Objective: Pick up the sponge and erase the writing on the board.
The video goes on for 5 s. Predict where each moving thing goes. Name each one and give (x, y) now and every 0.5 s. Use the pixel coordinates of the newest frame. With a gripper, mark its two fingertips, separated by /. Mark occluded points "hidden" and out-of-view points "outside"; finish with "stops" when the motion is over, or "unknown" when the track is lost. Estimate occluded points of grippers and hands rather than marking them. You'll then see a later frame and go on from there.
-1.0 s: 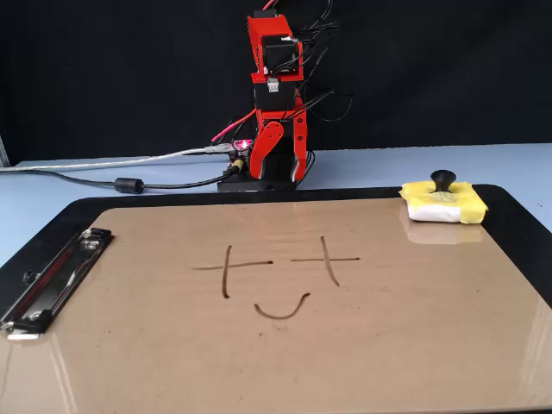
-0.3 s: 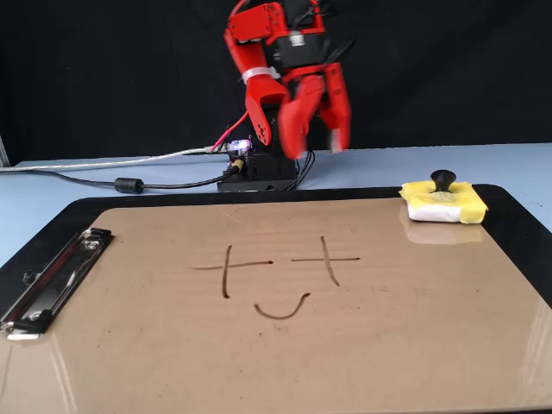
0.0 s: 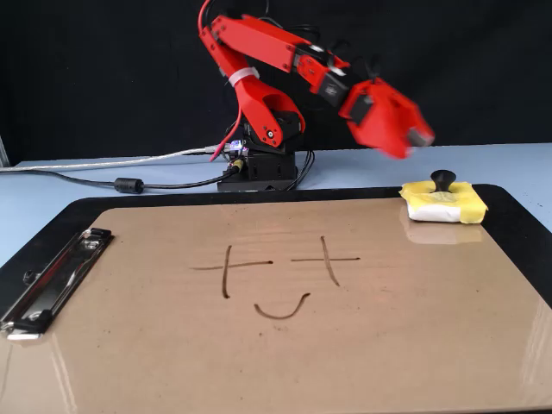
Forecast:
yellow sponge with black knob: (443, 200) (443, 200) (445, 201) (329, 191) (223, 224) (222, 262) (237, 275) (264, 272) (291, 268) (265, 283) (347, 255)
red robot gripper: (403, 157)/(429, 141) (450, 185)/(465, 170) (446, 201)/(455, 184) (322, 187)/(344, 182) (206, 219)/(233, 224) (200, 257)/(232, 259) (214, 270)/(248, 271) (242, 267)/(277, 266) (269, 265)/(305, 261) (241, 280)/(279, 279) (332, 252)/(365, 246)

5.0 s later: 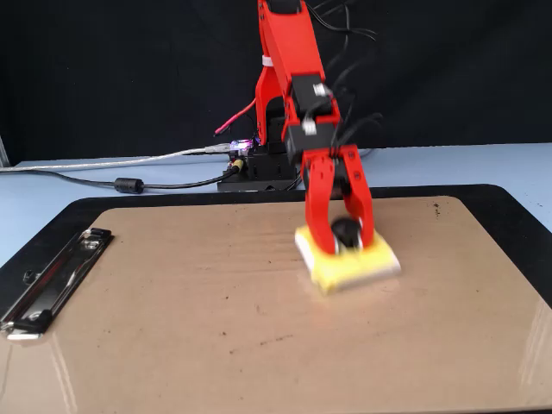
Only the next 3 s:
yellow sponge with black knob: (347, 255) (347, 244) (384, 220) (421, 196) (444, 184) (436, 196) (434, 198)
red robot gripper: (332, 252)/(365, 246) (333, 247)/(366, 240) (377, 220)/(405, 212) (421, 194)/(444, 183) (452, 181)/(465, 168) (445, 164)/(463, 147) (289, 164)/(326, 162)

